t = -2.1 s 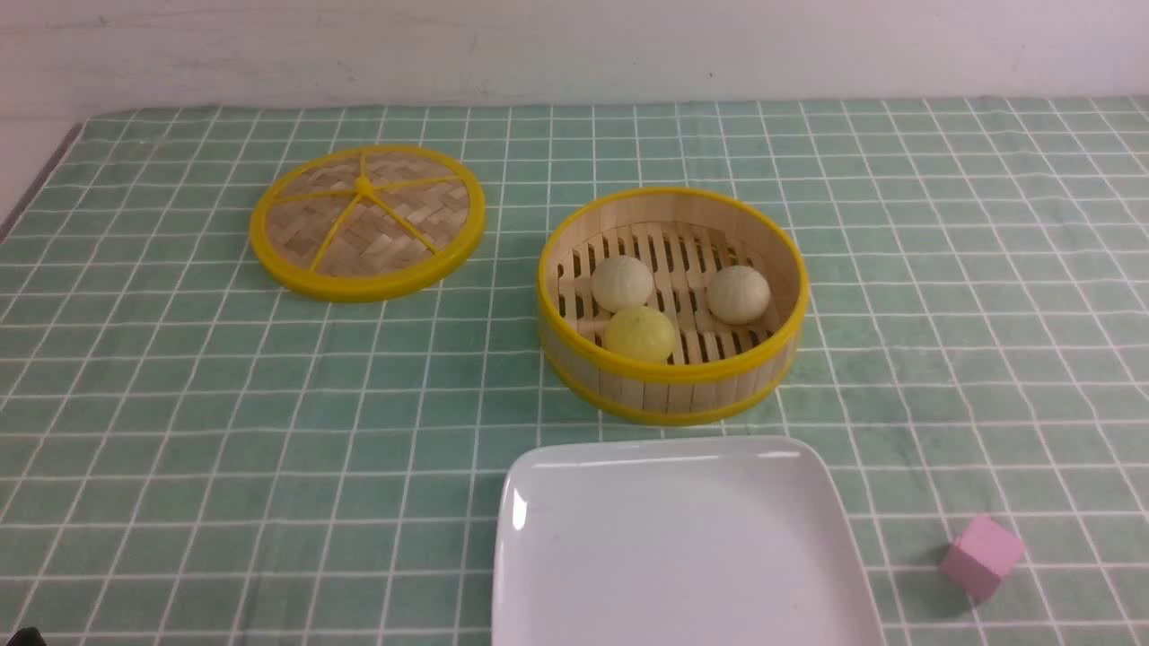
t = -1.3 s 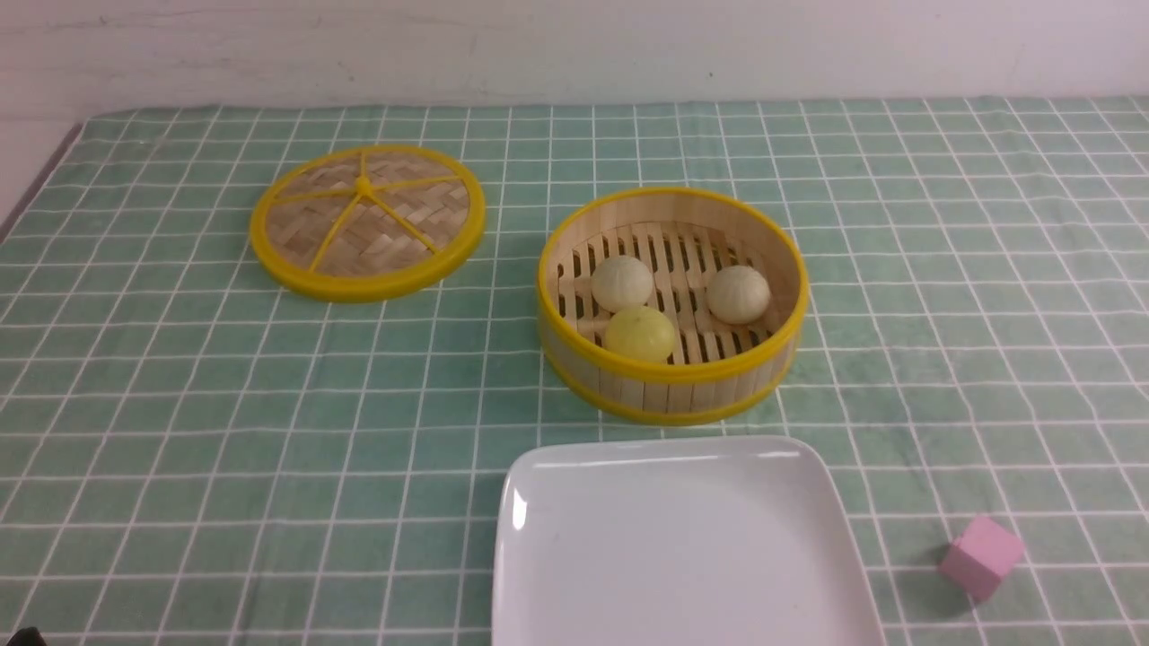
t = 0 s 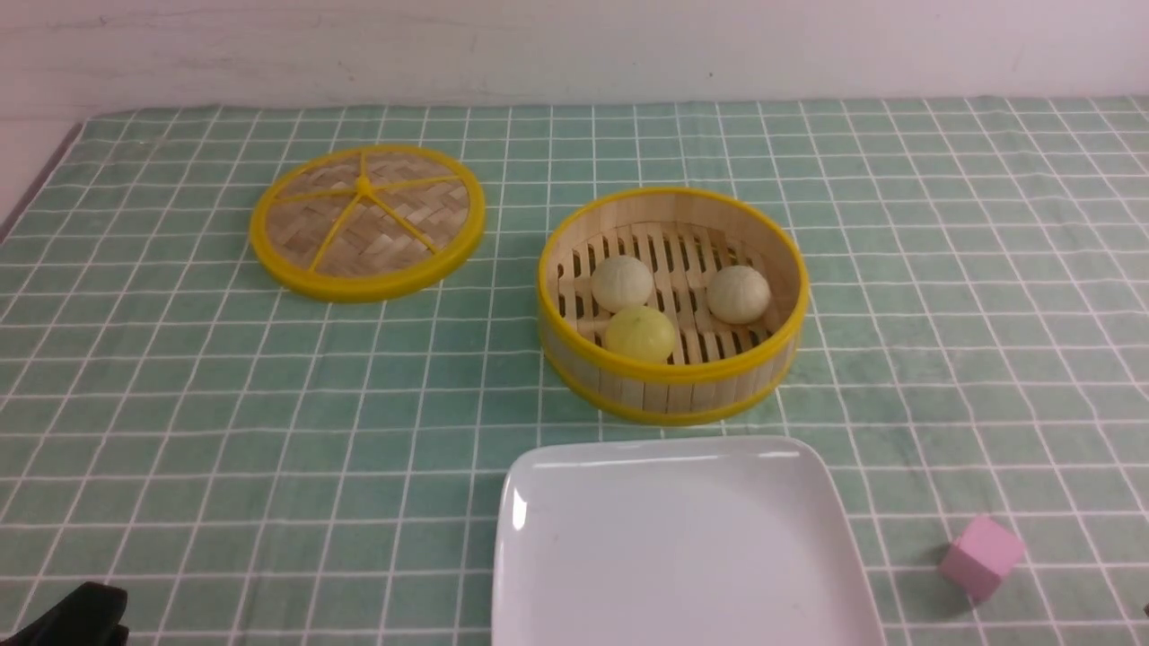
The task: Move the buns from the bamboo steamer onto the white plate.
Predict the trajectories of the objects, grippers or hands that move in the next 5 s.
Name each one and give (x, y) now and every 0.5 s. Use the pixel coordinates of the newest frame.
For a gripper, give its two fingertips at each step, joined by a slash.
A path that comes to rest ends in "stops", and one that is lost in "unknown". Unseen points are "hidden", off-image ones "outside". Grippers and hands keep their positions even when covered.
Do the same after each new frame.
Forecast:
beige bun: (738, 294) (738, 294) (738, 294) (738, 294) (738, 294) (751, 399) (765, 504) (770, 545) stops
robot's left gripper: (109, 634)/(108, 602) (89, 590)/(90, 588) (239, 631)/(240, 631) (280, 626)/(285, 623) (276, 616)/(285, 611) (274, 610)/(286, 603) (272, 608)/(286, 599) (270, 606)/(287, 596) (267, 595)/(281, 587) (340, 421)/(340, 421) (617, 313)/(655, 309)
robot's right gripper: outside outside (958, 630)/(960, 630) (784, 368)/(789, 367) (723, 270)/(761, 258) (750, 267)/(754, 266) (748, 489)/(753, 486) (731, 531)/(779, 503) (994, 435)/(1002, 428) (1142, 611)/(1143, 611) (1130, 599)/(1132, 598)

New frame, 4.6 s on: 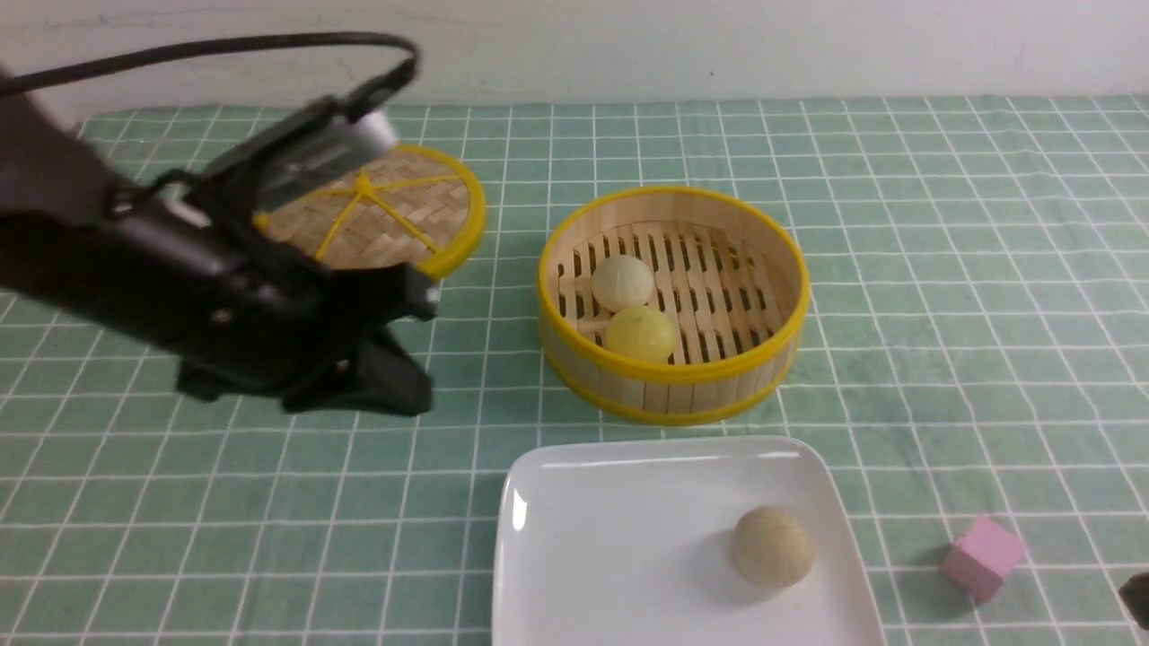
yellow bun: (639, 336) (639, 336) (639, 334) (624, 197) (637, 353) (654, 555) stops
white bun: (621, 284) (621, 284) hidden (621, 284) hidden hidden hidden (621, 284) (619, 276) (597, 299) (557, 502)
robot's left gripper: (420, 403)/(420, 403) (631, 304)/(679, 302) (627, 331)/(661, 334) (625, 157)/(629, 157) (615, 494)/(620, 495) (624, 509)/(679, 518) (623, 304)/(626, 304) (607, 255)/(656, 252) (616, 281)/(644, 282) (592, 138)/(596, 139) (562, 470)/(567, 472)

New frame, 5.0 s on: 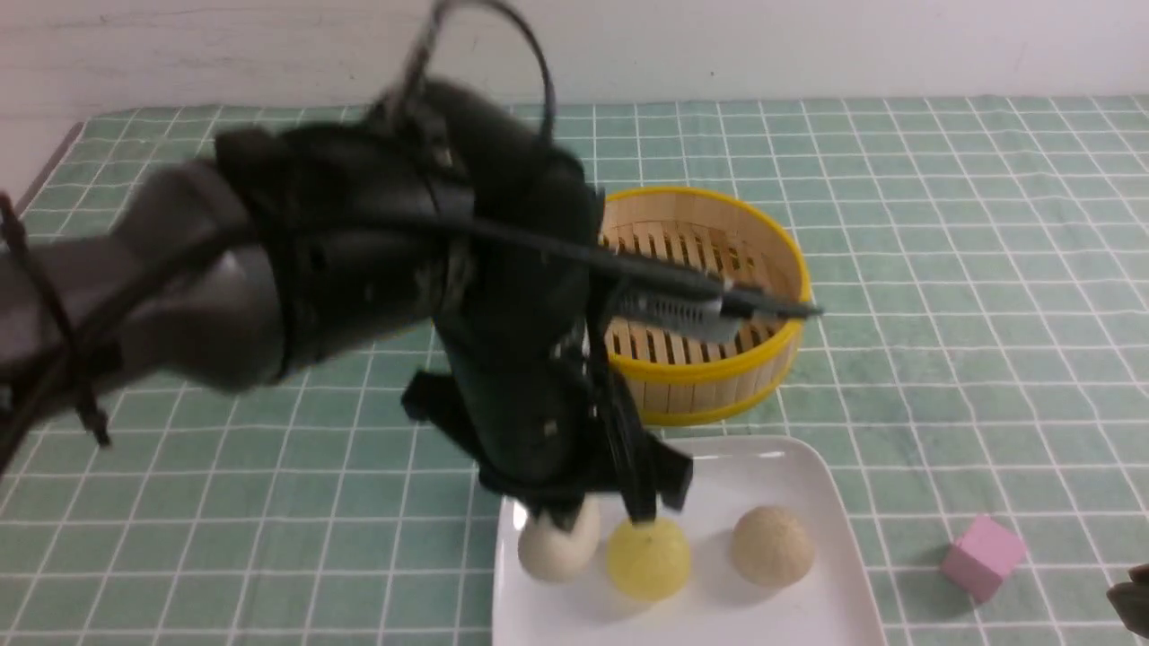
white bun: (558, 537) (574, 585) (586, 605) stops
robot's left gripper: (561, 494)/(566, 496) (575, 572)/(595, 574) (546, 516)/(613, 524) (533, 470)/(578, 477) (550, 469)/(551, 469) (540, 459)/(541, 459) (534, 462)/(537, 463) (503, 407)/(507, 408) (152, 439)/(157, 440) (251, 538)/(255, 539) (241, 565)/(248, 567)
robot's right gripper: (1120, 608)/(1140, 590) (1114, 615)/(1134, 597) outside outside outside outside outside outside stops

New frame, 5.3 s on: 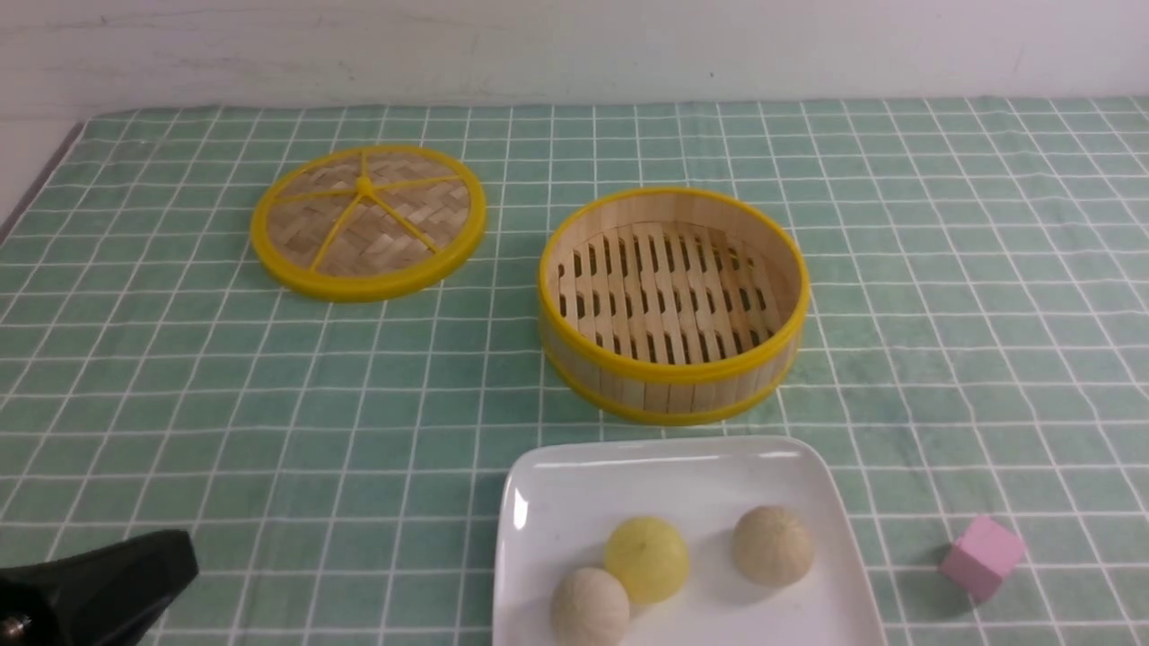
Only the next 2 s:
robot's left gripper: (181, 554)/(189, 555) (36, 632)/(48, 630) outside outside outside

